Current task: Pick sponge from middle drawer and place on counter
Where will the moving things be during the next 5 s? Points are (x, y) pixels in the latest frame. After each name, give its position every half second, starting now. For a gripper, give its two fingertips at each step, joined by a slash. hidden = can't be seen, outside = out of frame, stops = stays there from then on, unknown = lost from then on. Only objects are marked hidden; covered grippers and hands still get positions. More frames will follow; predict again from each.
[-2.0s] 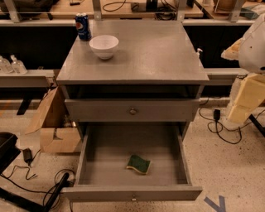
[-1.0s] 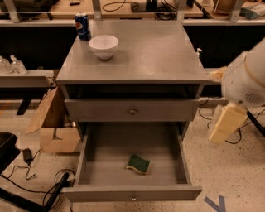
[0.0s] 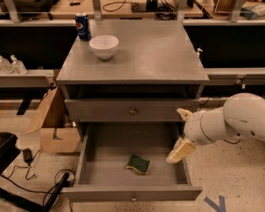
robot gripper: (177, 110)/(168, 161) (178, 106)/(167, 157) (173, 108)/(161, 156) (165, 113)/(152, 156) (160, 120)/(147, 159) (157, 126)/(144, 164) (156, 129)/(143, 166) (151, 135)/(139, 171) (145, 143)/(134, 176) (143, 150)/(134, 178) (145, 158)/(140, 174)

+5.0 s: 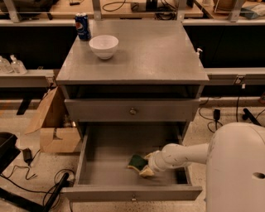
green and yellow sponge: (140, 164) (143, 158) (147, 149) (157, 126) (167, 104) (171, 97) (171, 90) (174, 76) (173, 65) (174, 43) (175, 33)
robot gripper: (145, 158)/(140, 174) (149, 151)/(145, 168) (152, 141)/(149, 159) (163, 119)/(160, 137) (173, 96)/(171, 115) (178, 89)/(176, 108) (178, 82)/(177, 101) (182, 69)/(180, 85) (181, 60)/(178, 72) (182, 39)/(178, 53) (183, 31)/(177, 44)

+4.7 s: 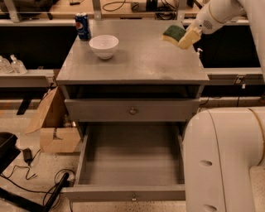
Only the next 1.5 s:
green and yellow sponge: (175, 36) (174, 32) (173, 30) (173, 29)
robot gripper: (183, 33)/(179, 46) (182, 29)/(176, 43) (182, 28)/(175, 42) (181, 27)/(174, 42)

